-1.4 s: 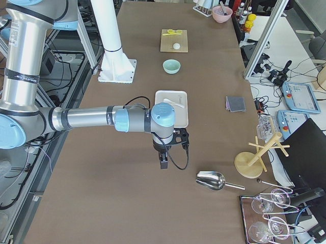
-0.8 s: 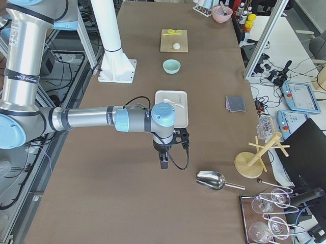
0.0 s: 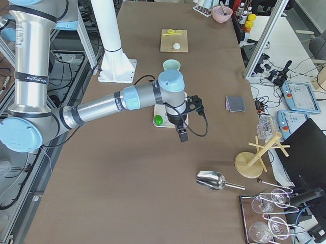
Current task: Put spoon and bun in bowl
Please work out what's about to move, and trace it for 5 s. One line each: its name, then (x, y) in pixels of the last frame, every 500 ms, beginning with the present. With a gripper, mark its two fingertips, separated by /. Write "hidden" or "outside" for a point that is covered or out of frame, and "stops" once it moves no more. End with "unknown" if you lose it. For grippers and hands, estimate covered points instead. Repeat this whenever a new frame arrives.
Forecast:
white spoon: hidden hidden hidden (173, 103) (173, 103) (173, 103) (173, 101) (175, 90) (176, 79) (176, 71) (173, 68)
robot's right gripper: (177, 125)/(184, 140) (182, 114)/(189, 129) (182, 104)/(185, 118) (179, 98)/(179, 110) (179, 96)/(177, 105) (178, 98)/(177, 105) (178, 101)/(177, 106) (177, 102)/(177, 104) (181, 86)/(181, 88) (181, 69)/(180, 70) (177, 66)/(176, 67)

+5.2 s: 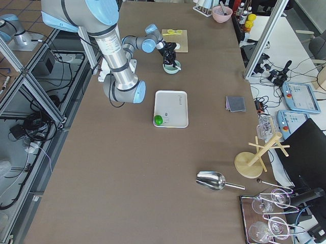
white bun: (176, 46) hidden hidden hidden (176, 46) (178, 46) (180, 47) (181, 47) (177, 59) (173, 66) (173, 65)
robot's left gripper: outside outside (186, 8)/(182, 10) (182, 28)/(179, 31) (179, 40)/(175, 43) (177, 44)/(174, 47) (178, 46)/(177, 47) (181, 48)/(180, 48) (177, 56)/(176, 57) (175, 58)/(173, 60) (176, 54)/(173, 56)
robot's right gripper: (176, 66)/(175, 67) (179, 58)/(174, 64) (187, 58)/(184, 67) (195, 72)/(196, 83) (196, 84)/(201, 96) (200, 93)/(206, 106) (202, 97)/(208, 110) (202, 111)/(209, 126) (192, 132)/(198, 148) (190, 134)/(196, 151) (190, 137)/(195, 154)

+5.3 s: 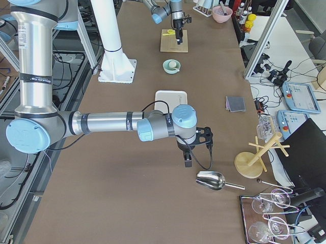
robot's left gripper: (180, 46)/(178, 47) (190, 25)/(187, 29) outside/(188, 5) outside outside stops
robot's right gripper: (187, 146)/(189, 163) (177, 152)/(178, 170) (175, 153)/(177, 170) (167, 149)/(171, 166) (165, 153)/(168, 170) (166, 152)/(169, 170) (167, 152)/(170, 169) stops

